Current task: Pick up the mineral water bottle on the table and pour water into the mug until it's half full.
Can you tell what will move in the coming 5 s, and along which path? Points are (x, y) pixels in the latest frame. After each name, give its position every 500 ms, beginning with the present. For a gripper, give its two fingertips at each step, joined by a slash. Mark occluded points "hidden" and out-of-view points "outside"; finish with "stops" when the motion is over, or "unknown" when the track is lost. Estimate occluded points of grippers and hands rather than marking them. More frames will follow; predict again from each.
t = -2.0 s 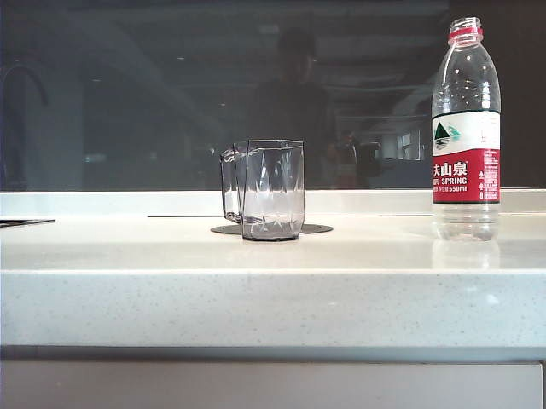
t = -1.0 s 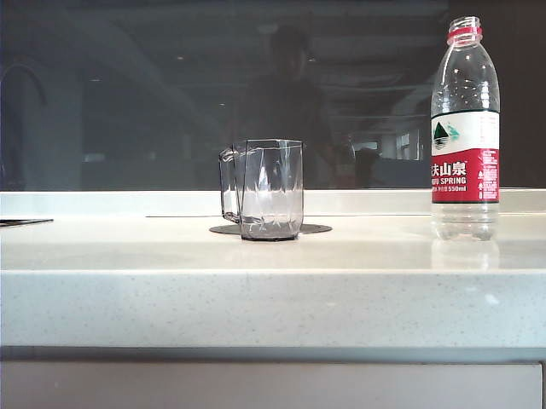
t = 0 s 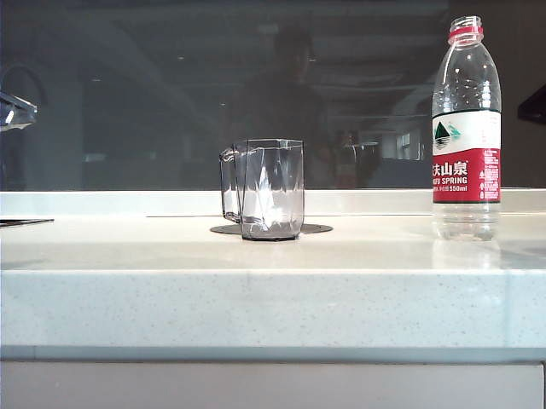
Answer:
clear water bottle with red and white label: (466, 135) (466, 135) (462, 136) (461, 136) (460, 136) (447, 130) (425, 120) (388, 130) (390, 128) (391, 120) (389, 122)
robot's left gripper: (31, 111)/(31, 111) (31, 111)/(31, 111) (31, 111)/(31, 111) (31, 111)/(31, 111) (31, 111)/(31, 111) (28, 112)/(28, 112) outside stops
robot's right gripper: (528, 104)/outside (466, 137)/(540, 141) (424, 164)/(491, 166) (418, 164)/(484, 166) (428, 165)/(475, 167) (435, 165)/(469, 166) (410, 153)/(441, 141) (383, 168)/(404, 147) (393, 156)/(408, 129) (398, 147)/(409, 118) (402, 151)/(406, 119)

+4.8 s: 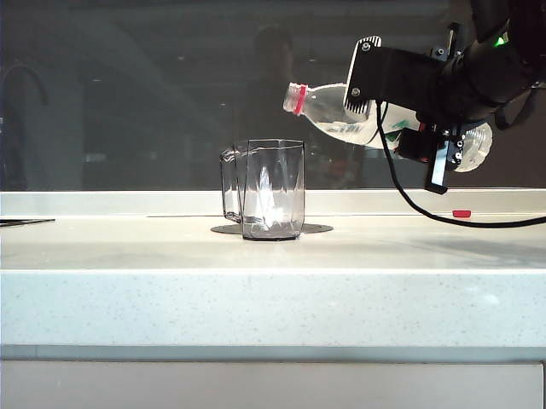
clear water bottle with red and white label: (390, 124) (389, 121) (388, 116) (388, 116) (387, 106) (387, 94) (390, 97) (392, 98) (393, 101) (398, 101) (411, 90)
robot's right gripper: (401, 150)/(407, 119) (404, 151)/(405, 118) (403, 137)/(403, 108) (403, 137)/(403, 108) (403, 133)/(403, 104) (402, 116)/(402, 87) (404, 116)/(403, 87) (409, 116)/(407, 87) (409, 116)/(407, 87) (413, 122)/(415, 93) (411, 120)/(426, 96)

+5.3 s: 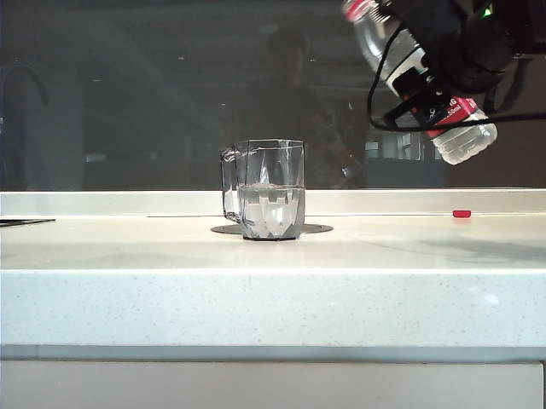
clear water bottle with red and white label: (420, 80) (474, 100) (518, 121) (496, 135) (493, 135) stops
robot's right gripper: (415, 109)/(439, 92) (495, 131)/(531, 131) (492, 152)/(524, 155) (470, 164)/(501, 168) (459, 168)/(514, 174) (462, 187)/(530, 196) (475, 178)/outside (455, 145)/(525, 166) (484, 34)/(494, 41) outside (499, 13)/(499, 13)

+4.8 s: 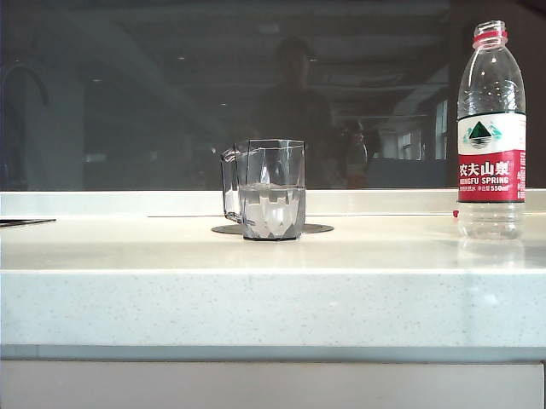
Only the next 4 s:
robot's right gripper: outside (490, 58)/(490, 58) (527, 109)/(528, 109) outside outside outside outside outside outside

